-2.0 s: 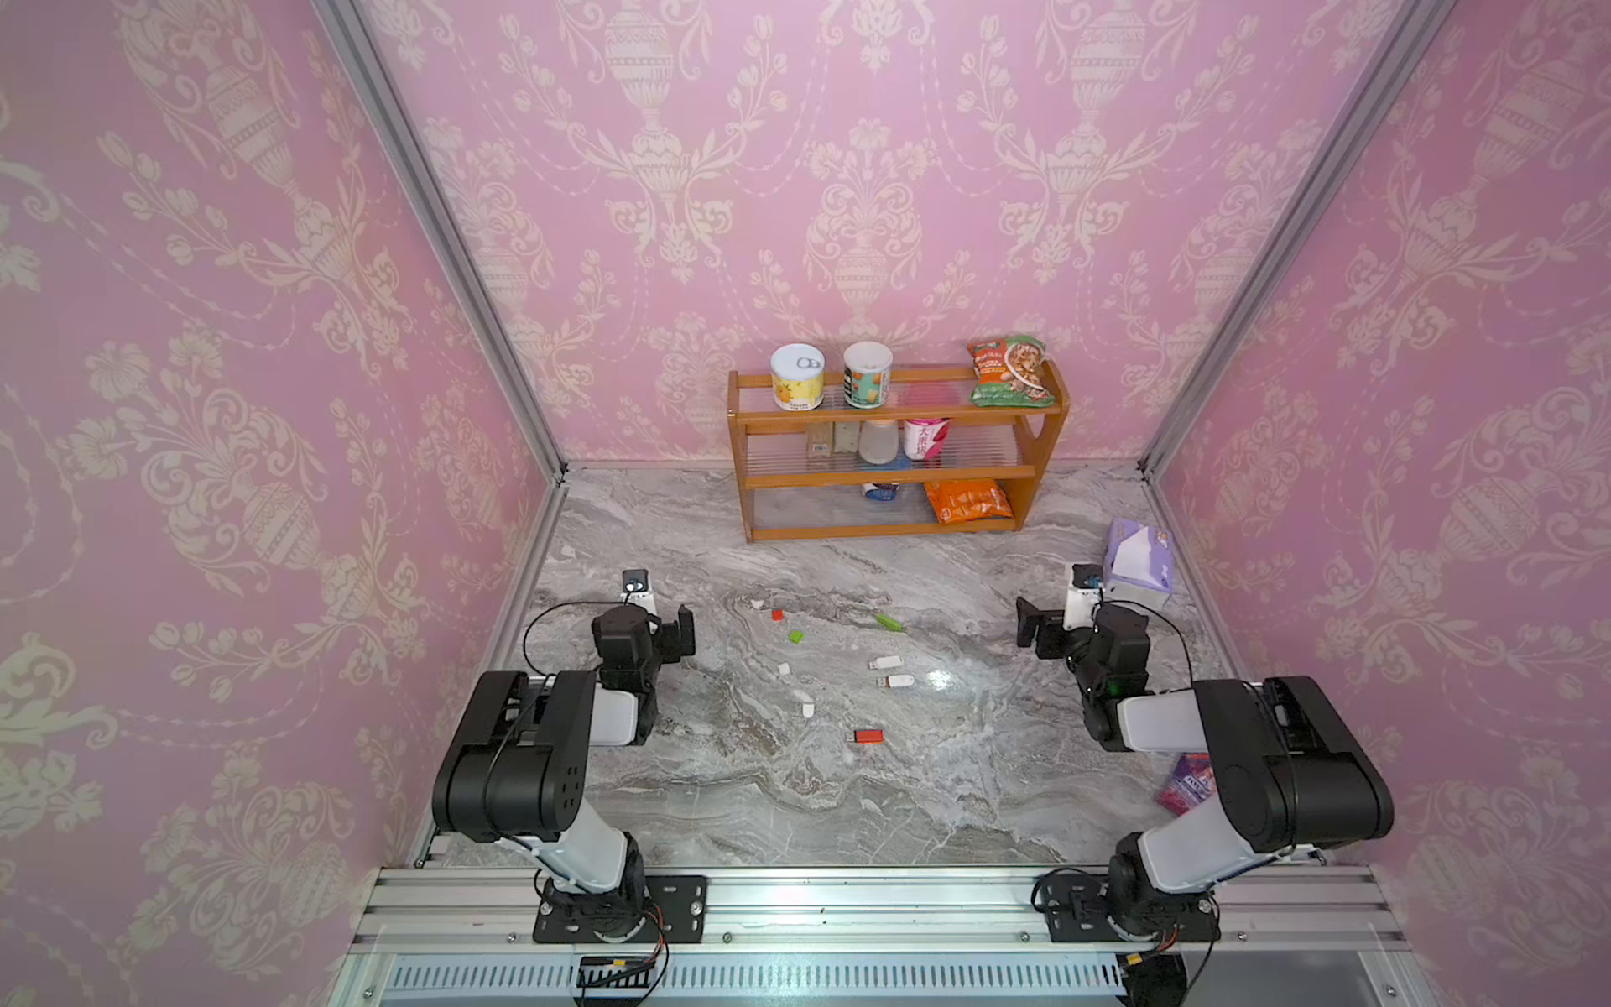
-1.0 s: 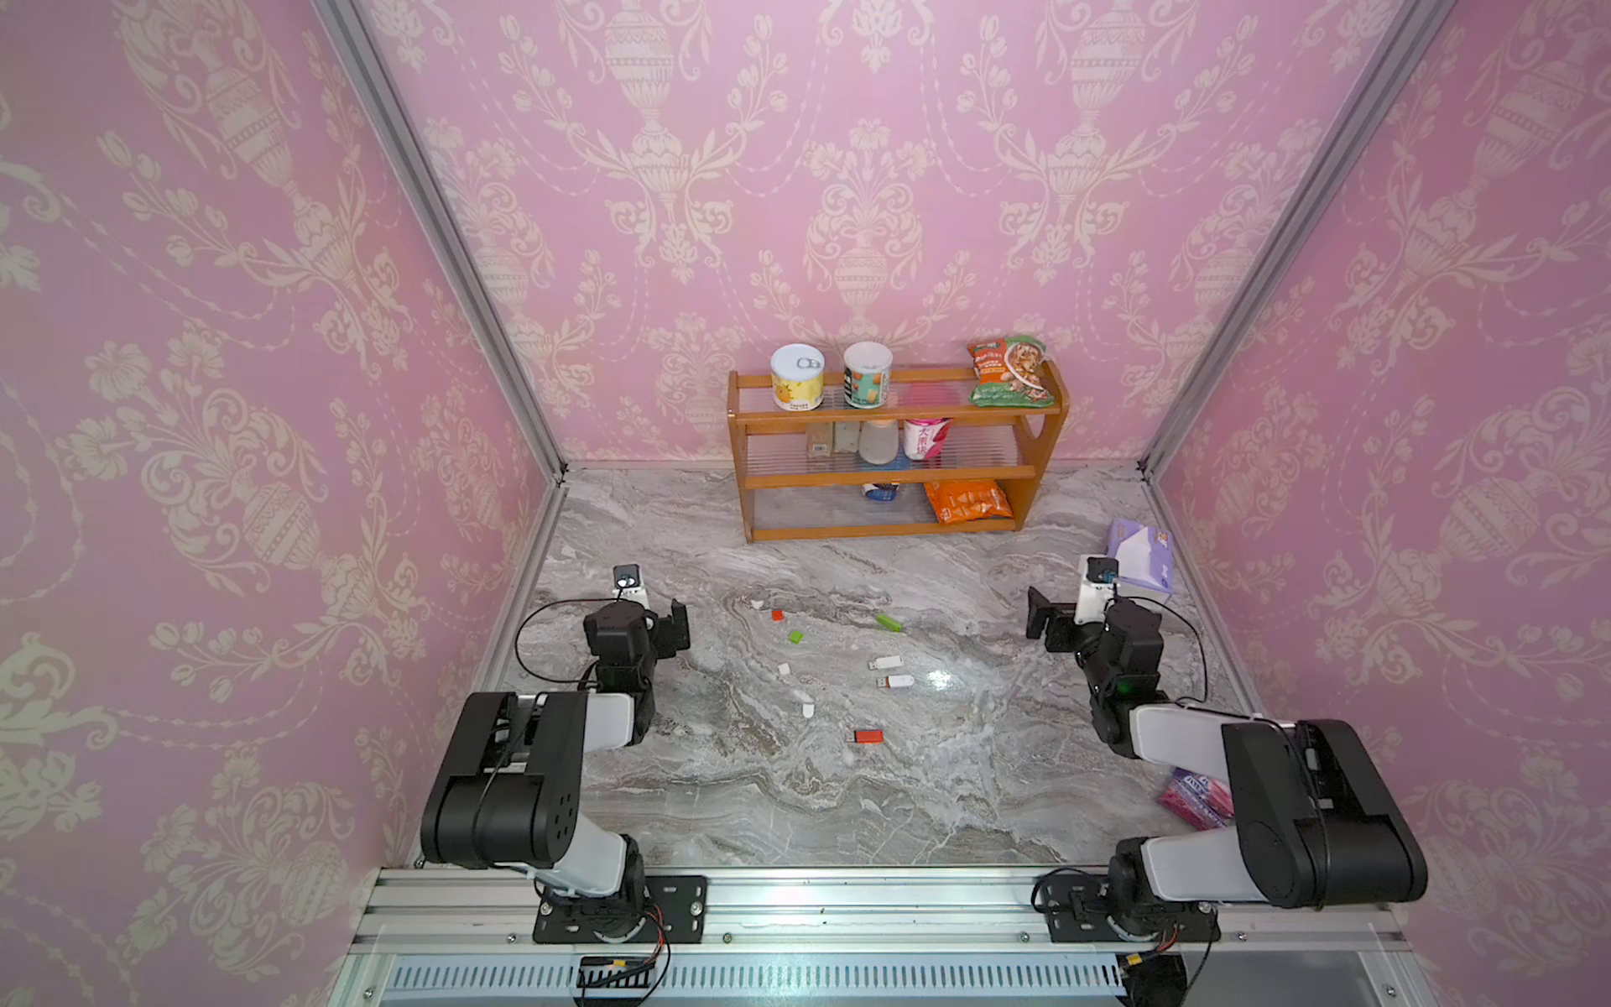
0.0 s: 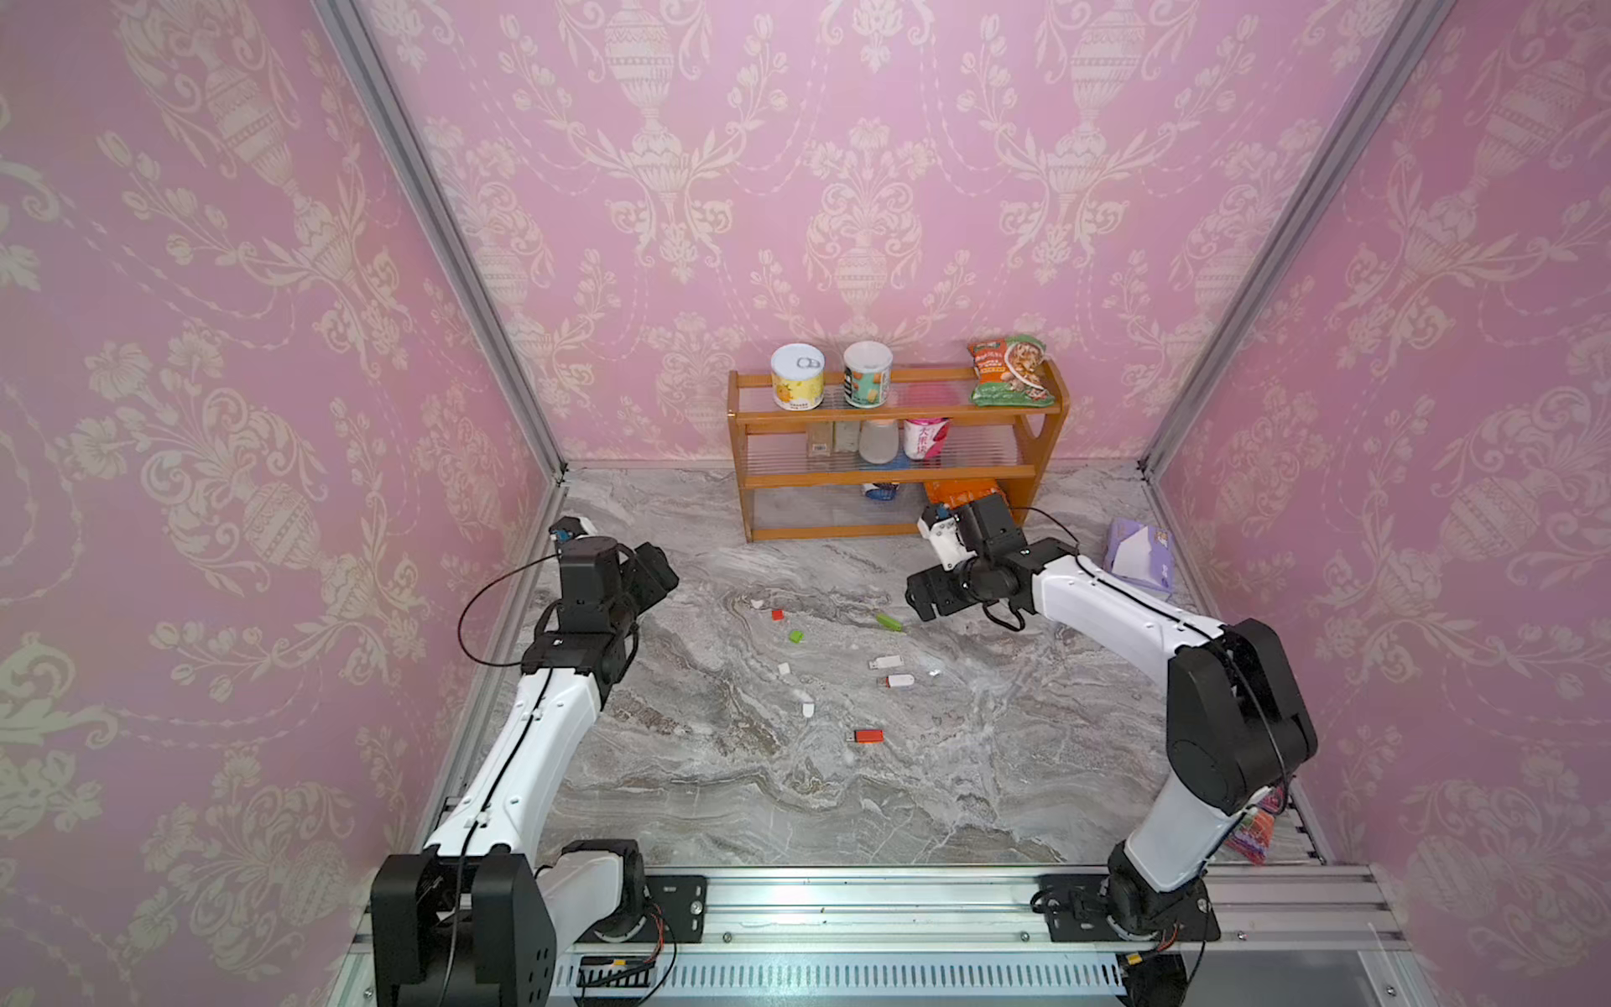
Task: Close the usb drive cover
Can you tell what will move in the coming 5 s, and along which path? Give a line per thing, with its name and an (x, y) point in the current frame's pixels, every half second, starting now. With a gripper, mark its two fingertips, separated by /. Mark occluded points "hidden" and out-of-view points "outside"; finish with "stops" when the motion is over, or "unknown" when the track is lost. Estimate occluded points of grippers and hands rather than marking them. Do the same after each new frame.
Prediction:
robot's left gripper: (616, 583)/(660, 552) (665, 591)/(707, 558) (664, 596)/(697, 555) (663, 608)/(685, 564) (663, 609)/(685, 565) (629, 619)/(651, 568) (629, 627)/(650, 576) (631, 629)/(652, 578) (633, 632)/(653, 581) stops
robot's right gripper: (910, 597)/(959, 578) (882, 619)/(923, 591) (788, 631)/(814, 592) (773, 625)/(794, 589) (771, 631)/(787, 602) (771, 631)/(785, 606) (778, 641)/(791, 617) (775, 640)/(790, 612) (768, 636)/(782, 610) (770, 636)/(781, 616) (770, 651)/(782, 632)

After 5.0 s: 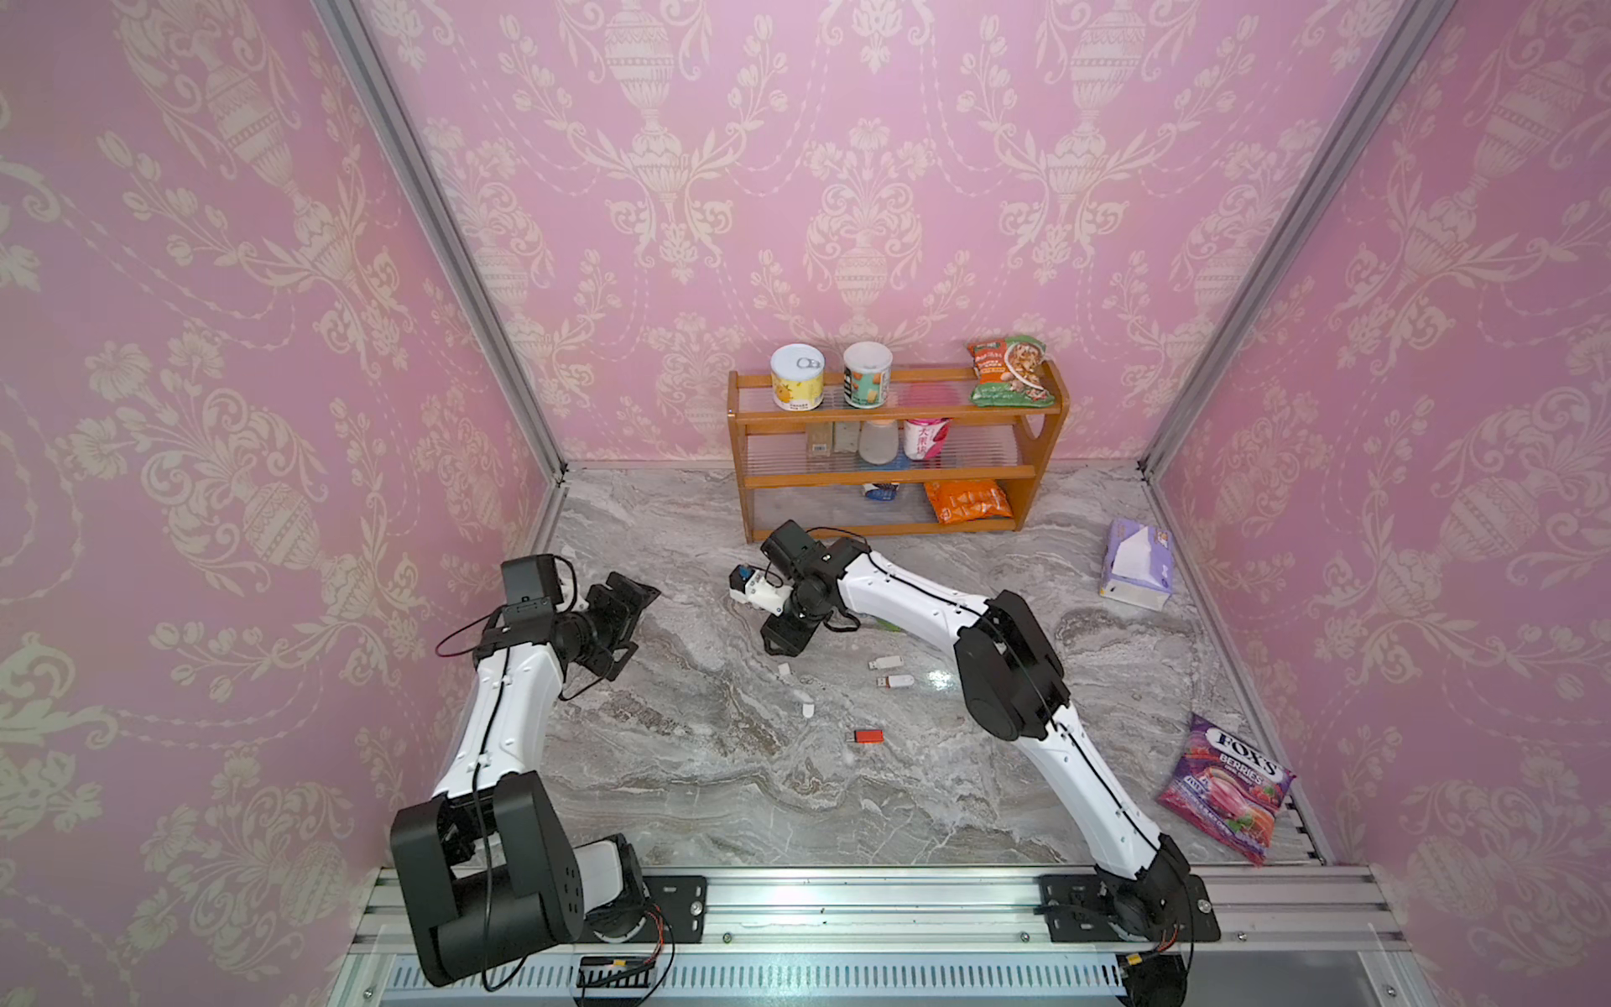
red USB cap: hidden (770, 624) hidden hidden hidden hidden hidden hidden (808, 617) stops
robot's left gripper: (636, 643)/(657, 592) (636, 645)/(658, 594) (635, 645)/(657, 594) (635, 646)/(657, 594) (636, 648)/(657, 596) (636, 648)/(657, 596) (637, 651)/(658, 599) (648, 646)/(667, 597) (724, 626)/(741, 594) (784, 602)/(799, 580) (815, 625)/(831, 605)
robot's right gripper: (770, 652)/(782, 633) (775, 656)/(787, 638) (764, 630)/(776, 610) (769, 637)/(780, 619) (769, 638)/(780, 620) (767, 637)/(777, 622) (768, 637)/(776, 624) (773, 636)/(778, 628) (809, 620)/(814, 614) (819, 632)/(822, 625) (825, 623)/(828, 616)

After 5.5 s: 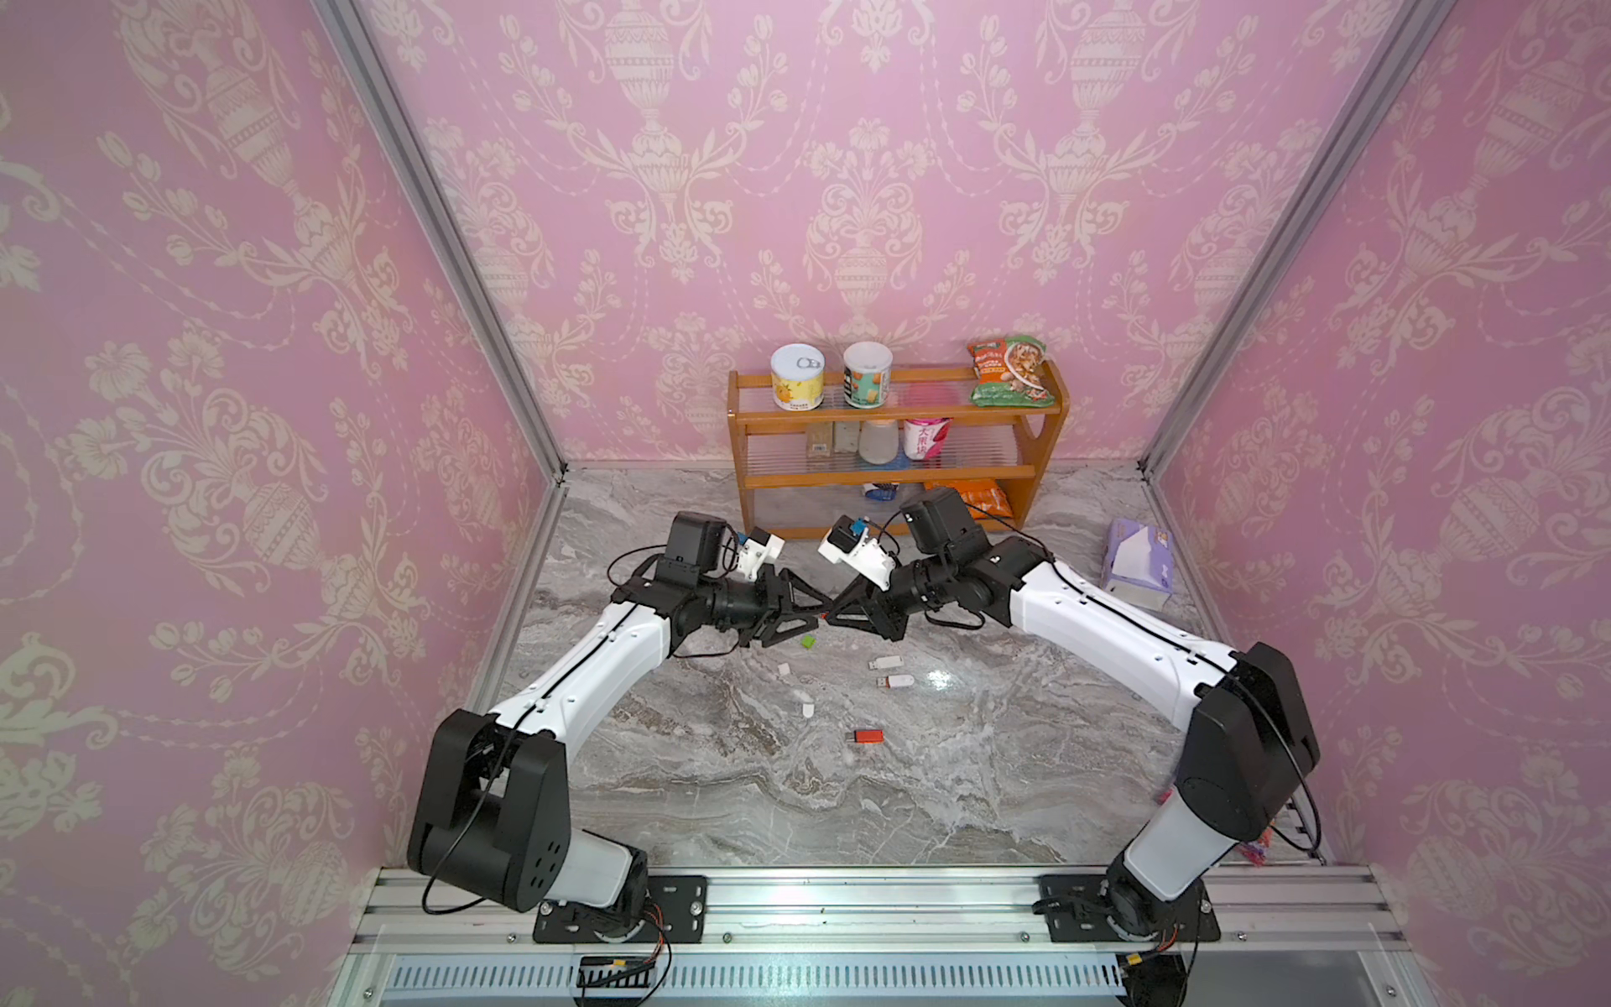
red USB cap: (821, 614) (821, 614) (821, 611) (822, 607) (826, 610) (790, 612) (755, 616) (741, 626) stops
robot's left gripper: (818, 622)/(833, 605) (826, 617)/(835, 605) (830, 606)/(832, 603) (831, 603)/(833, 600) (835, 612)/(838, 609) (789, 612)/(791, 609) (748, 614)/(750, 610) (738, 624)/(740, 620) stops
robot's right gripper: (828, 618)/(831, 610) (826, 618)/(830, 610) (826, 611)/(830, 604) (820, 613)/(828, 598) (827, 623)/(841, 599) (863, 649)/(878, 622) (876, 753)/(889, 727) (879, 759)/(890, 737) (874, 753)/(886, 729) (868, 756)/(879, 733) (872, 742)/(874, 738)

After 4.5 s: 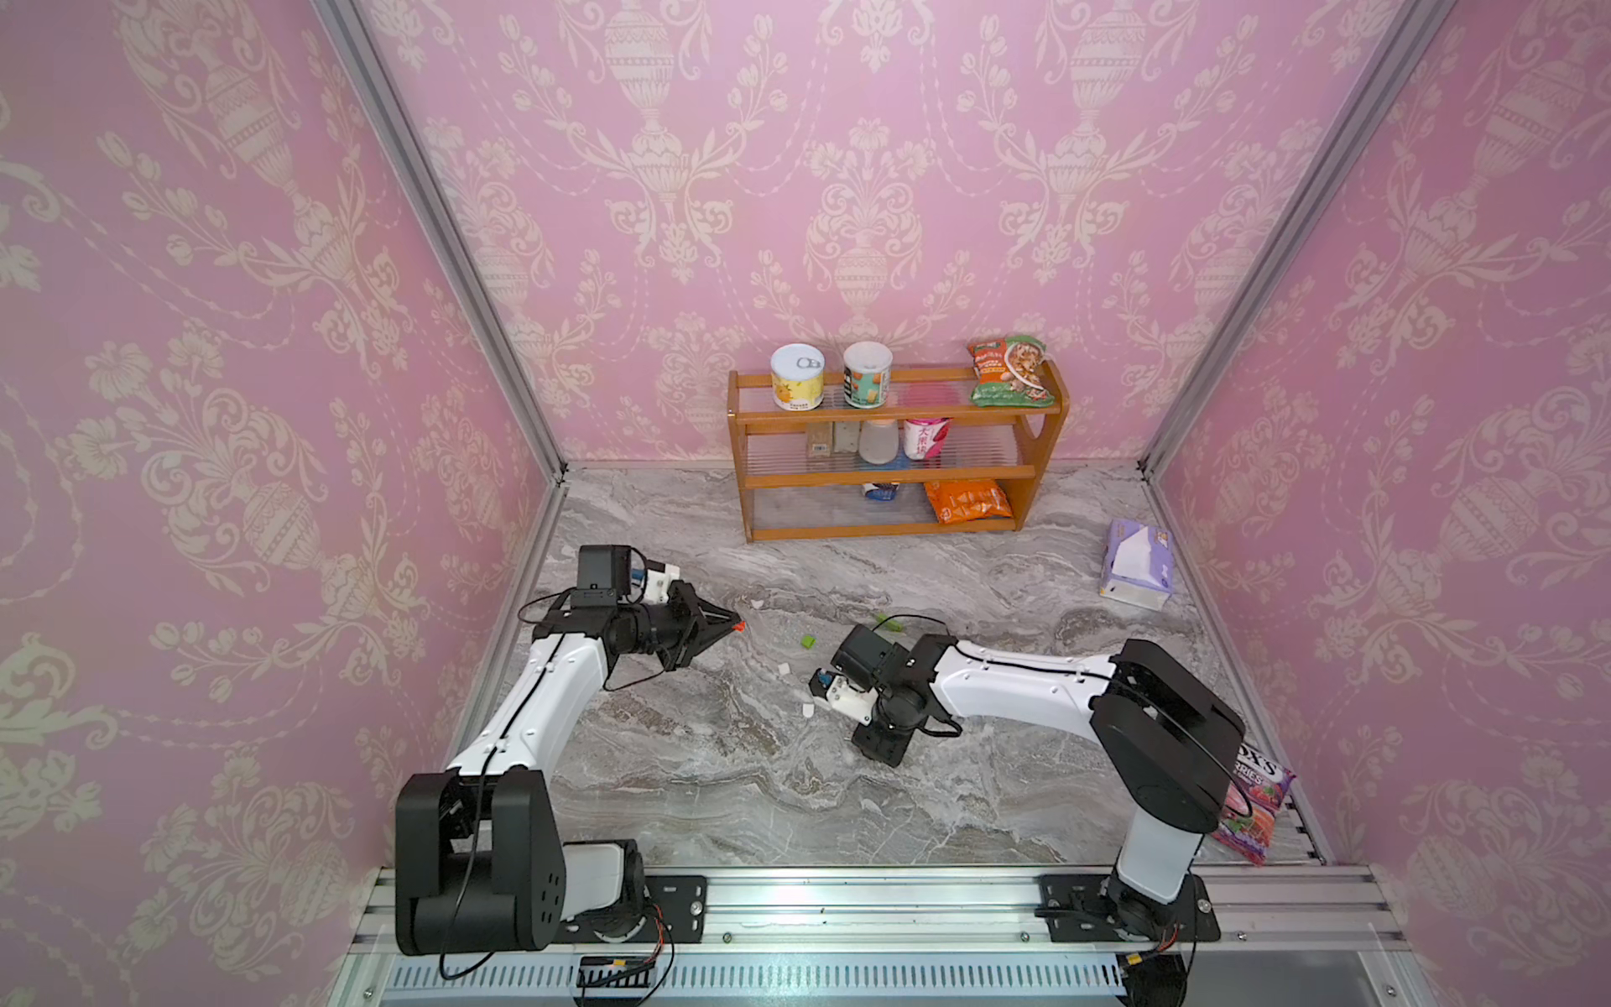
red USB cap: (738, 627) (738, 624) (745, 627) (785, 614) (813, 614) (815, 619) (815, 619) (816, 619) (818, 617) (822, 610) (831, 612)
red USB drive: hidden hidden (848, 687) (833, 644) (836, 644) (838, 642) (840, 641) (833, 632) stops
robot's left gripper: (736, 623)/(738, 619) (735, 622)/(737, 618) (746, 623)/(748, 619) (785, 612)/(787, 609) (814, 609)/(816, 607) (816, 615)/(818, 613) (816, 615)/(819, 612) (816, 614)/(819, 612) (818, 614)/(821, 612) (822, 600)/(824, 598) (838, 608)/(841, 607)
robot's right gripper: (868, 755)/(878, 733) (871, 741)/(873, 738) (857, 702)/(862, 695) (839, 657)/(844, 650) (845, 657)/(849, 650) (849, 654)/(853, 647) (850, 655)/(853, 648) (842, 642)/(846, 635) (841, 638)/(845, 631) stops

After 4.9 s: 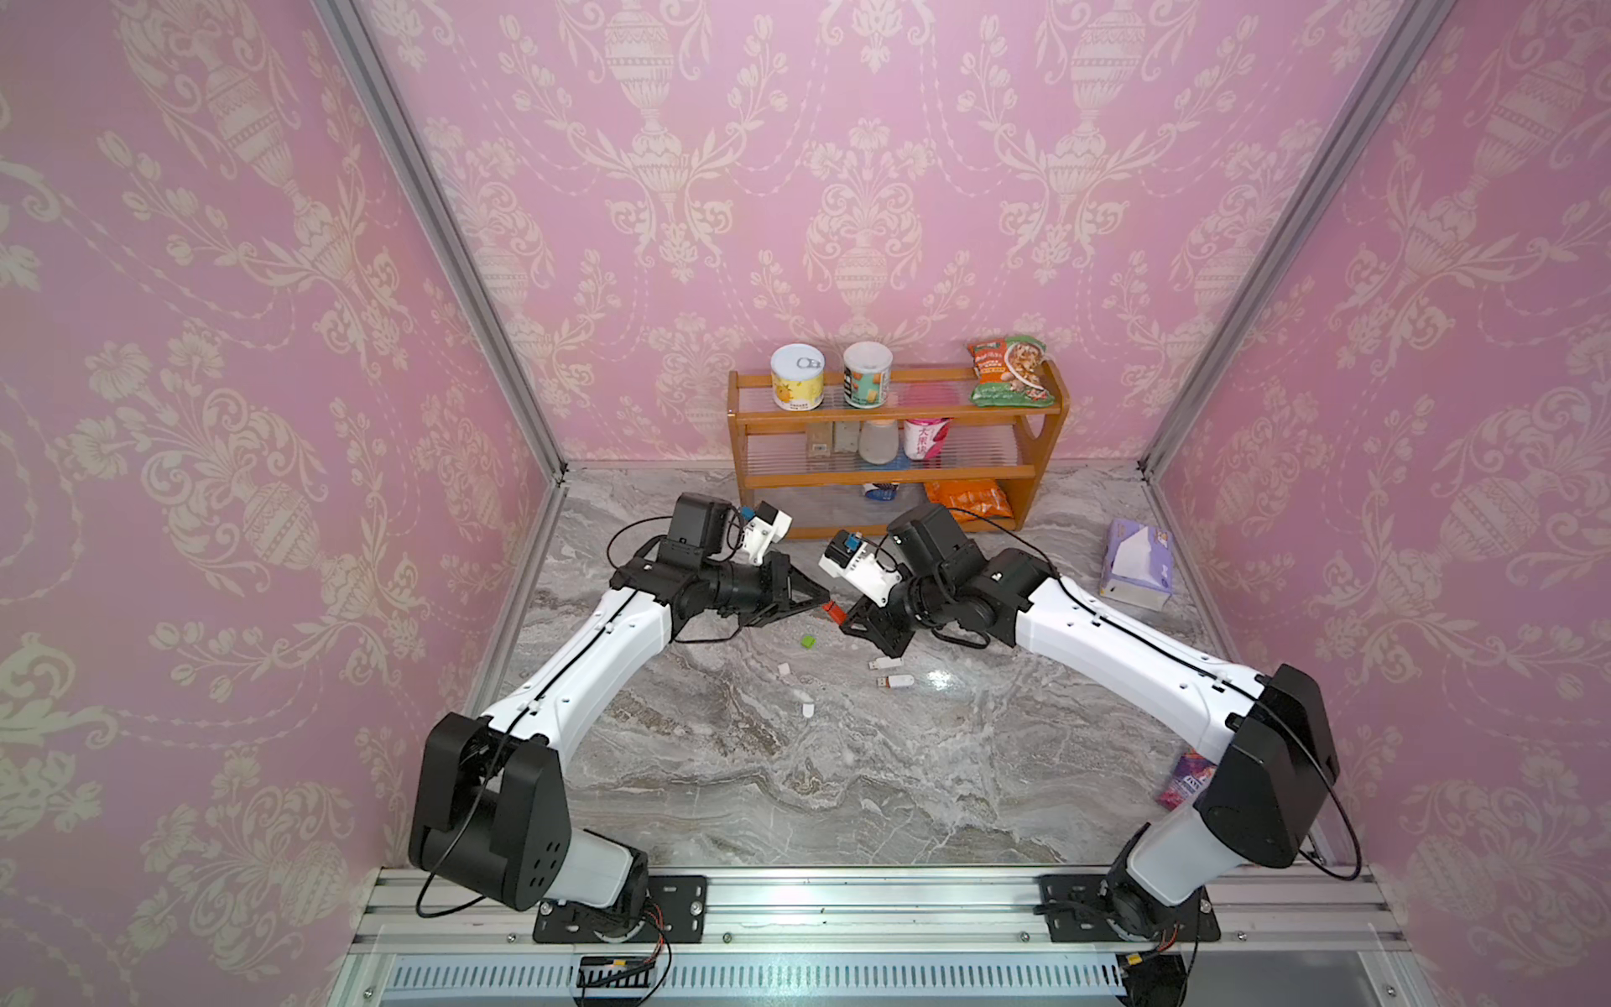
red USB cap: (826, 604) (847, 633) (846, 617) (854, 597) (921, 587) hidden hidden (951, 604) hidden hidden hidden
red USB drive: (836, 614) (857, 643) (858, 629) (865, 609) (926, 599) hidden hidden (954, 614) hidden hidden hidden
robot's left gripper: (828, 601)/(831, 599) (852, 633)/(855, 632) (850, 622)/(853, 620) (792, 545)/(815, 527) (730, 568)/(775, 537) (731, 585)/(776, 554) (731, 588)/(776, 557) (730, 595)/(775, 564) (721, 601)/(757, 562) stops
robot's right gripper: (842, 624)/(846, 618) (864, 653)/(867, 645) (868, 646)/(872, 639) (860, 629)/(864, 622) (939, 615)/(946, 613) (959, 609)/(966, 608) (950, 618)/(964, 618) (943, 590)/(968, 588) (834, 621)/(854, 608) (804, 634)/(822, 621) (804, 643)/(822, 630)

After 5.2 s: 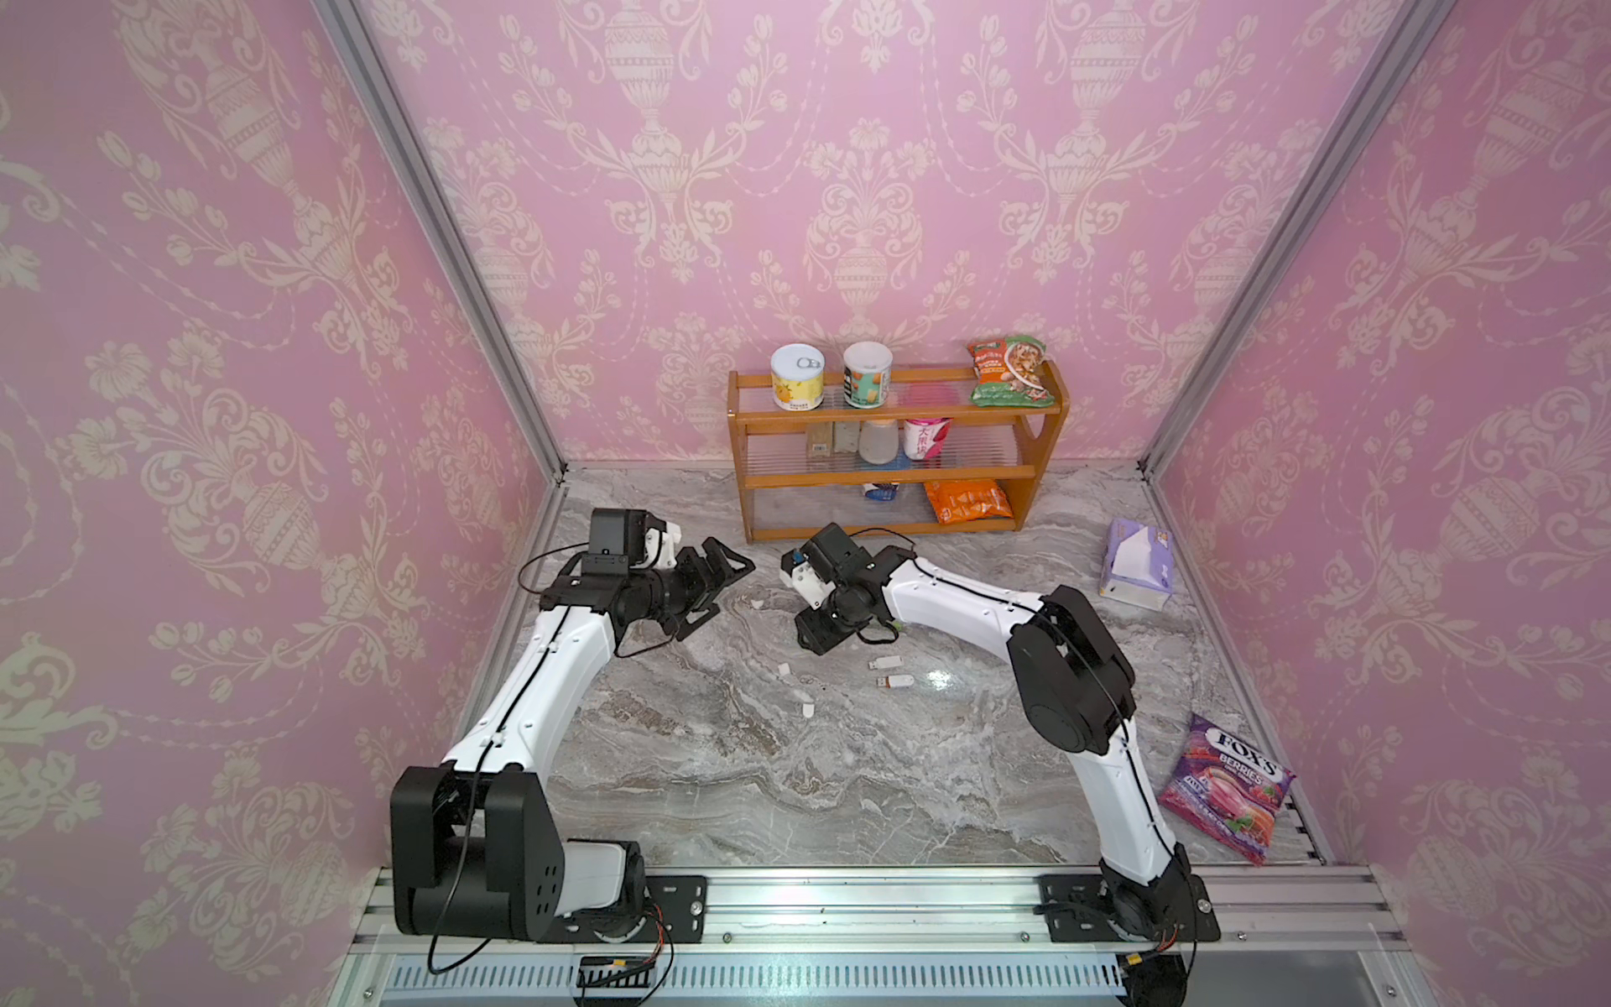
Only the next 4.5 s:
robot's left gripper: (719, 606)/(752, 566) (716, 607)/(749, 566) (714, 609)/(747, 567) (713, 608)/(747, 567) (713, 608)/(747, 567) (713, 609)/(746, 567) (720, 611)/(750, 570) (765, 624)/(789, 591) (791, 622)/(809, 596) (813, 631)/(829, 611)

